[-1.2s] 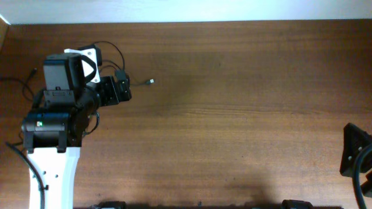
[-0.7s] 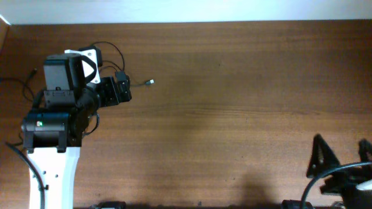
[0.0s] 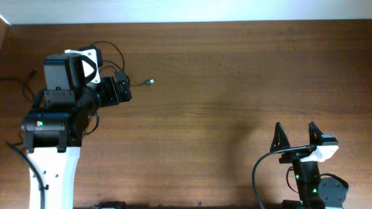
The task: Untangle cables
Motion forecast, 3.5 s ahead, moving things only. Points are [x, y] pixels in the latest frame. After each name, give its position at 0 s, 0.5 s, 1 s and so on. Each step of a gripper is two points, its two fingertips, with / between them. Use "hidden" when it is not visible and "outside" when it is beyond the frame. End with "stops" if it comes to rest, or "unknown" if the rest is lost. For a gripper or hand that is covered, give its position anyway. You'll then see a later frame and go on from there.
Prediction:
robot's left gripper: [96, 84]/[129, 79] [96, 84]/[129, 79] [96, 84]/[129, 79] [96, 84]/[129, 79] [77, 140]/[116, 139] [101, 127]/[131, 125] stops
robot's right gripper: [278, 123]/[309, 123] [272, 125]/[301, 125] [276, 125]/[307, 125] stops

